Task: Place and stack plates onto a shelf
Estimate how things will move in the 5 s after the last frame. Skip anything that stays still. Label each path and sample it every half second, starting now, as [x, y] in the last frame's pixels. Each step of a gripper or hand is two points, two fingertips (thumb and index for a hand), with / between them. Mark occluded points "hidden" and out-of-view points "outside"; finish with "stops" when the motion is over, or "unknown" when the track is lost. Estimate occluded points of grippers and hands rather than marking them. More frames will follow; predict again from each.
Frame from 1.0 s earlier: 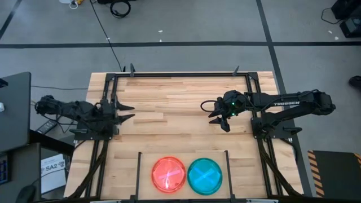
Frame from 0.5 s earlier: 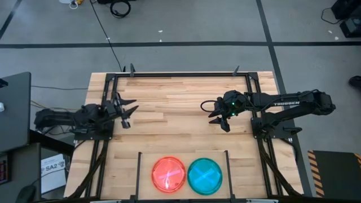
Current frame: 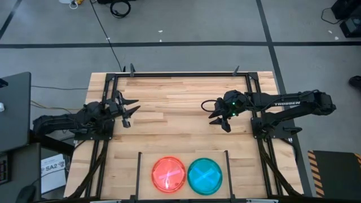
human hand: outside outside outside outside outside outside outside outside [5, 202]/[11, 197] [8, 199]/[15, 192] [12, 199]/[21, 190]
robot's right gripper: [209, 123]/[209, 118] [218, 119]/[216, 114] [241, 115]/[238, 108] [245, 114]/[242, 107] [234, 114]/[232, 108] [229, 115]/[228, 109] [226, 115]/[225, 110] stops

